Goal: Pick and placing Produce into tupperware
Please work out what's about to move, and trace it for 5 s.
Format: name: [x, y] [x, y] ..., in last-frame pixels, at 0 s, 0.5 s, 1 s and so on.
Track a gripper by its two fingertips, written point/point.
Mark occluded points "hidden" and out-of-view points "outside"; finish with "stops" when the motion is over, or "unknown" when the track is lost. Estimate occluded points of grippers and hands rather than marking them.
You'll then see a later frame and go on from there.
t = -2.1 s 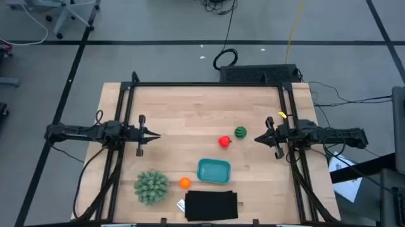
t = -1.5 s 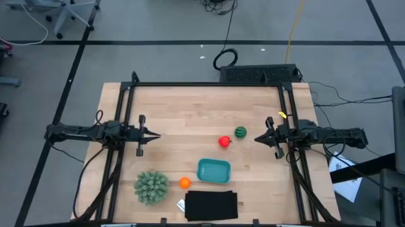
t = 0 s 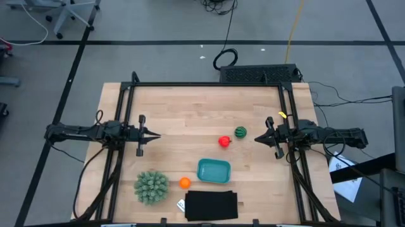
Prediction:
robot's right gripper: [254, 141]/[254, 141] [254, 141]/[254, 141] [254, 141]/[254, 141] [254, 141]/[254, 141] [255, 140]/[255, 140] [255, 139]/[255, 139] [254, 136]/[254, 136] [254, 133]/[254, 133] stops

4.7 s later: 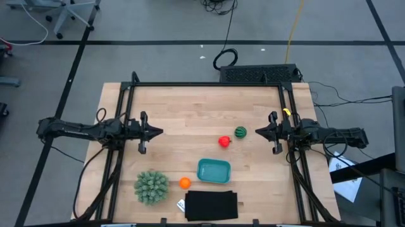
robot's right gripper: [254, 132]/[254, 132] [251, 132]/[251, 132] [244, 130]/[244, 130] [243, 124]/[243, 124] [244, 124]/[244, 124] [246, 125]/[246, 125] [244, 124]/[244, 124] [245, 123]/[245, 123] [243, 123]/[243, 123] [245, 123]/[245, 123] [243, 126]/[246, 121]

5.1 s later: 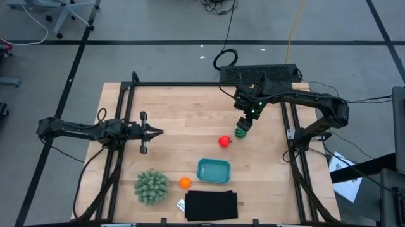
small green toy watermelon: [240, 132] [240, 132] [240, 132] [240, 132] [240, 132] [240, 131] [236, 126] [233, 121] [227, 126] [221, 133] [213, 140]
robot's right gripper: [242, 127]/[246, 121] [240, 130]/[247, 121] [238, 132]/[246, 123] [236, 135]/[245, 126] [237, 138]/[245, 129] [238, 137]/[244, 129] [238, 135]/[243, 128] [231, 126]/[236, 119] [237, 123]/[243, 114] [227, 136]/[231, 127] [212, 147]/[214, 136]

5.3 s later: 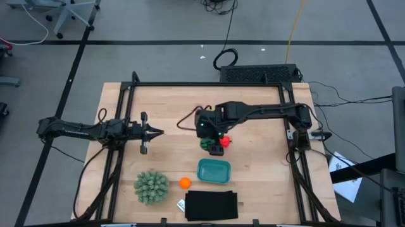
small green toy watermelon: [206, 144] [204, 158] [208, 163] hidden hidden hidden hidden hidden hidden hidden hidden
robot's right gripper: [209, 151]/[208, 139] [208, 163]/[201, 151] [212, 169]/[203, 159] [213, 171]/[205, 162] [214, 174]/[205, 166] [213, 175]/[204, 167] [211, 176]/[203, 167] [211, 175]/[202, 167] [213, 175]/[204, 167] [212, 174]/[204, 164] [213, 173]/[203, 162]

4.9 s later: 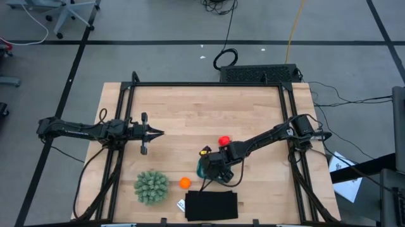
robot's right gripper: [213, 174]/[204, 163] [212, 172]/[203, 161] [212, 171]/[203, 159] [207, 164]/[201, 153] [201, 154]/[201, 152] [204, 148]/[204, 148] [205, 152]/[205, 152] [204, 154]/[204, 154] [203, 153]/[203, 153] [205, 154]/[205, 154] [204, 157]/[204, 157]

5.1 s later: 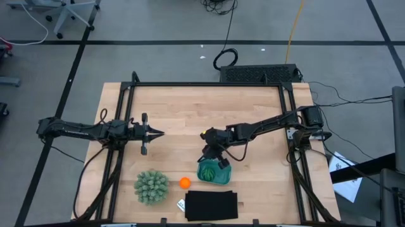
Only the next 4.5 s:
robot's right gripper: [203, 157]/[203, 157] [204, 156]/[204, 156] [204, 159]/[204, 159] [202, 159]/[202, 159] [205, 150]/[205, 150] [217, 165]/[217, 165] [225, 171]/[225, 171] [223, 170]/[223, 170] [221, 166]/[221, 166] [218, 167]/[218, 167]

